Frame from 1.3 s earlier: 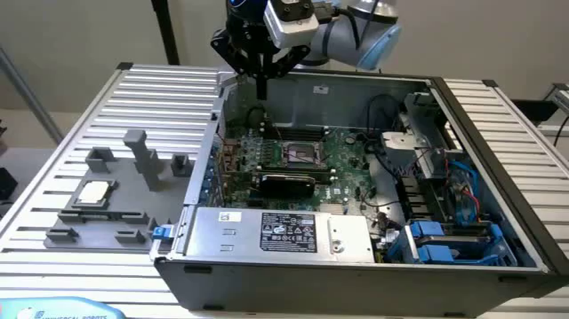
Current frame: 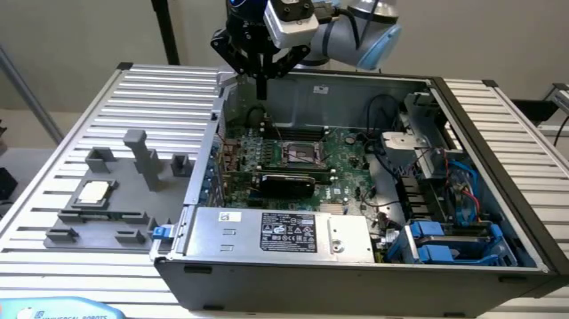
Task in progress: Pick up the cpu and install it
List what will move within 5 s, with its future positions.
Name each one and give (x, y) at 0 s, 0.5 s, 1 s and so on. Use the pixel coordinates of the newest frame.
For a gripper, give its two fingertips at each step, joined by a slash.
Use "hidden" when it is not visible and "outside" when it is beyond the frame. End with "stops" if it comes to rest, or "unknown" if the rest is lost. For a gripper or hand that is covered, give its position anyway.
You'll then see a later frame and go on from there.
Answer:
gripper: (264, 99)/(264, 99) (255, 98)/(254, 98) (239, 98)/(239, 98) (224, 98)/(224, 98) (209, 98)/(208, 98) (194, 97)/(193, 97) (178, 97)/(178, 97) (163, 97)/(163, 97) (148, 100)/(148, 100) (134, 104)/(134, 104) (121, 108)/(120, 108)

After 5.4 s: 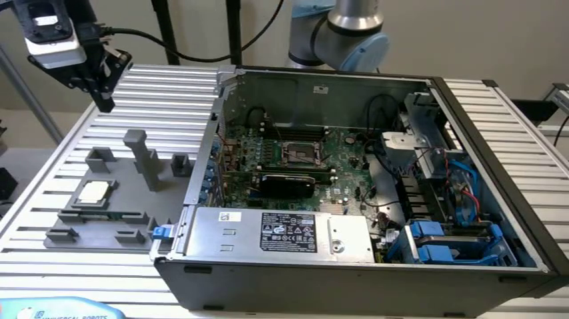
gripper: (110, 111)/(110, 111) (97, 115)/(97, 115) (85, 119)/(85, 119) (73, 123)/(72, 123) (64, 125)/(63, 125) (64, 125)/(63, 125) (64, 125)/(63, 125) (65, 125)/(62, 125) (72, 126)/(55, 125) (76, 125)/(50, 123) (81, 126)/(47, 124)

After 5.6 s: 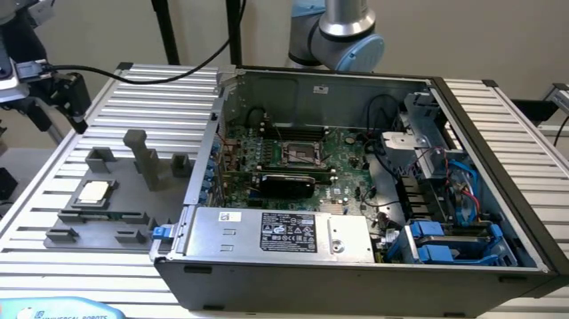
gripper: (84, 132)/(51, 130) (86, 137)/(53, 135) (88, 143)/(55, 141) (91, 149)/(58, 147) (94, 156)/(61, 153) (96, 162)/(64, 160) (98, 168)/(66, 166) (100, 173)/(69, 170) (103, 176)/(71, 174) (105, 179)/(74, 177) (106, 182)/(75, 180)

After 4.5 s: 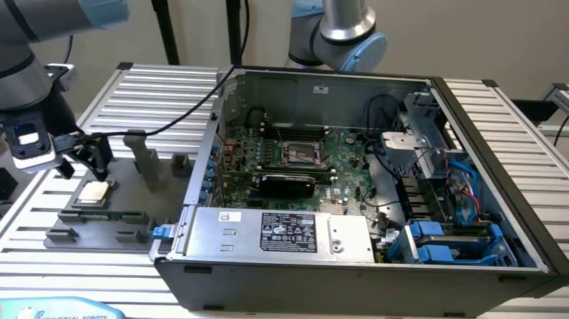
gripper: (105, 179)/(74, 177) (106, 182)/(75, 180) (105, 185)/(75, 183) (107, 188)/(76, 186) (110, 190)/(77, 188) (112, 190)/(79, 189) stops

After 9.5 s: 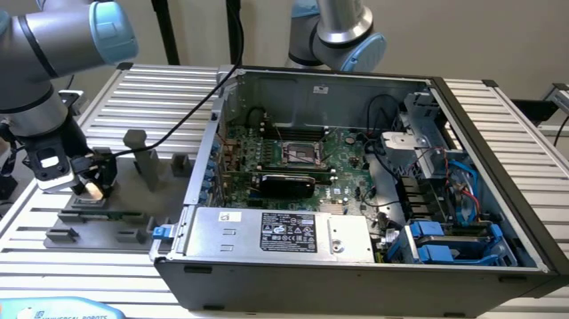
square silver CPU: (94, 193) (91, 188) (88, 182) (84, 176) (78, 167) (71, 158) (67, 149) (69, 140) (75, 130) (86, 118) (100, 113)
gripper: (108, 194)/(84, 193) (106, 192)/(82, 191) (103, 186)/(78, 185) (98, 178)/(72, 177) (93, 169)/(66, 168) (88, 161)/(61, 159) (86, 151)/(58, 150) (88, 141)/(58, 140) (97, 131)/(66, 129) (107, 121)/(76, 119) (120, 113)/(87, 111)

